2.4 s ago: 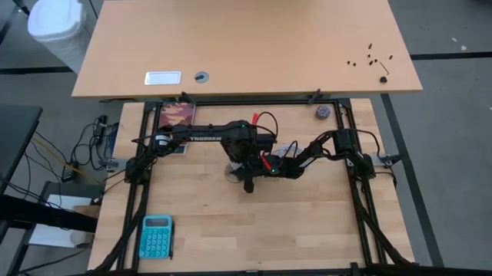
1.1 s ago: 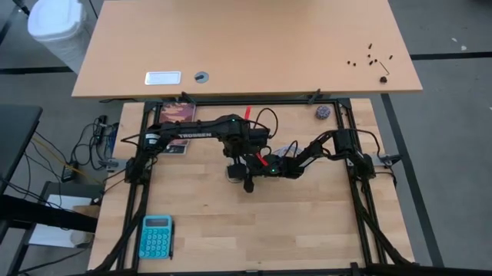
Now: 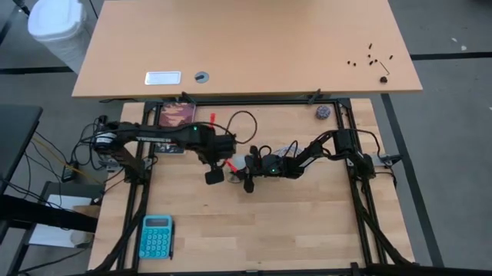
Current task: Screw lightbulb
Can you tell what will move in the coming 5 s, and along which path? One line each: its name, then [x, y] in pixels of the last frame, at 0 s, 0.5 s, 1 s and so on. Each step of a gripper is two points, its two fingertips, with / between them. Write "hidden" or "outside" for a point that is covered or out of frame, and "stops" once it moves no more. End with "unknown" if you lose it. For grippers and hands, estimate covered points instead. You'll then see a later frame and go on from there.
robot's left gripper: [215, 155]/[219, 174] [229, 158]/[232, 177] [235, 153]/[237, 173] [239, 152]/[239, 172] [239, 157]/[240, 173] [239, 157]/[239, 170] [234, 157]/[238, 169] [234, 159]/[242, 168] [234, 162]/[243, 170] [235, 161]/[244, 173] [230, 158]/[238, 172]

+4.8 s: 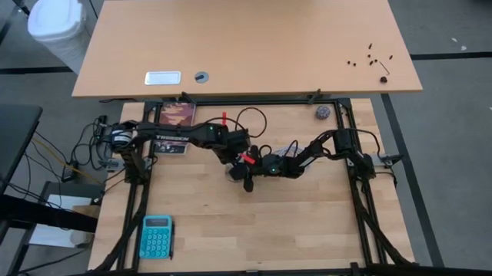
robot's left gripper: [233, 159]/[242, 173] [230, 156]/[238, 171] [226, 156]/[232, 172] [219, 159]/[224, 176] [213, 169]/[218, 185] [214, 164]/[222, 180] [214, 164]/[222, 180] [212, 169]/[216, 184] [212, 169]/[216, 182] [217, 164]/[221, 178] [226, 167]/[230, 180]
robot's right gripper: [231, 170]/[233, 162] [231, 170]/[233, 162] [231, 170]/[233, 161] [231, 175]/[233, 163] [235, 175]/[237, 161] [254, 173]/[256, 158] [266, 178]/[269, 163] [248, 173]/[253, 158] [240, 172]/[245, 158] [246, 170]/[252, 157] [250, 163]/[253, 150]

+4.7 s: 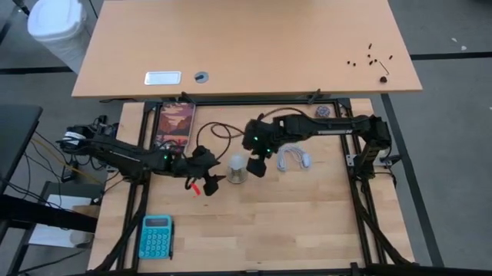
white light bulb: [237, 163] [238, 163] [243, 165] [248, 166] [249, 167] stops
silver lamp base with socket: [237, 174] [238, 174] [243, 176] [248, 178] [250, 179] stops
robot's left gripper: [221, 163]/[226, 177] [227, 168]/[232, 181] [236, 170]/[239, 182] [243, 172]/[247, 183] [253, 172]/[257, 183] [254, 172]/[257, 183] [253, 171]/[258, 183] [245, 170]/[249, 183] stops
robot's right gripper: [248, 168]/[252, 155] [251, 164]/[254, 150] [255, 161]/[258, 147] [261, 158]/[263, 145] [263, 162]/[265, 148] [263, 162]/[265, 149] [265, 163]/[266, 149] [266, 163]/[267, 149] [262, 163]/[263, 149] stops

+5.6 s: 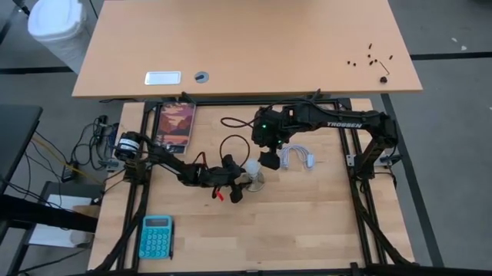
robot's right gripper: [259, 162]/[260, 148] [256, 175]/[257, 160] [250, 171]/[253, 154] [247, 173]/[248, 155] [248, 176]/[249, 159] [248, 177]/[248, 160] [247, 176]/[247, 162] [248, 176]/[247, 164] [253, 179]/[248, 167] [254, 178]/[246, 168] [256, 175]/[248, 160]

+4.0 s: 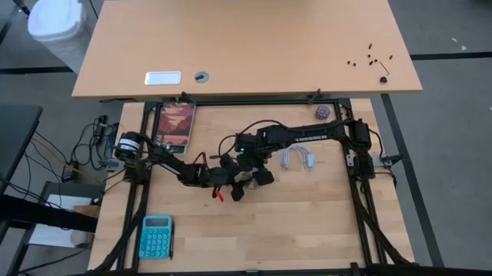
robot's left gripper: [248, 168]/[252, 179] [248, 168]/[252, 179] [248, 169]/[253, 180] [245, 167]/[250, 178] [238, 166]/[242, 178] [236, 160]/[239, 173] [239, 158]/[241, 171] [238, 157]/[241, 174] [238, 159]/[240, 176] stops
robot's right gripper: [253, 179]/[248, 167] [254, 178]/[246, 168] [256, 175]/[248, 160] [259, 170]/[253, 155] [264, 173]/[261, 159] [263, 176]/[265, 163] [260, 175]/[264, 163] [254, 182]/[259, 169] [249, 181]/[254, 169] [246, 180]/[250, 168] [245, 178]/[247, 171]

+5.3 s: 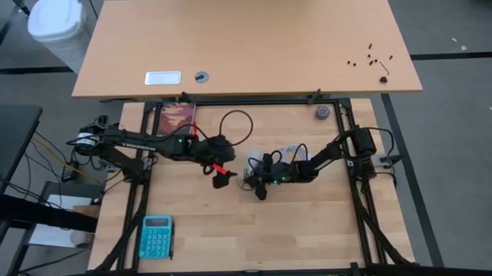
white light bulb: [254, 159] [224, 163] hidden [210, 187] [231, 186] hidden hidden hidden [241, 182] [249, 175] [259, 165]
robot's left gripper: [235, 157]/[237, 174] [232, 157]/[235, 174] [212, 164]/[221, 176] [231, 160]/[235, 173] [237, 179]/[231, 195] [239, 182]/[233, 196] [241, 182]/[233, 195] [239, 181]/[232, 194] [238, 179]/[231, 192] [253, 171]/[249, 187] [261, 158]/[260, 173]
robot's right gripper: [245, 180]/[247, 172] [245, 182]/[247, 173] [245, 178]/[247, 164] [256, 172]/[258, 158] [268, 177]/[270, 163] [269, 180]/[272, 167] [268, 181]/[272, 168] [267, 180]/[271, 168] [265, 177]/[270, 166] [265, 162]/[271, 152] [274, 172]/[280, 162]

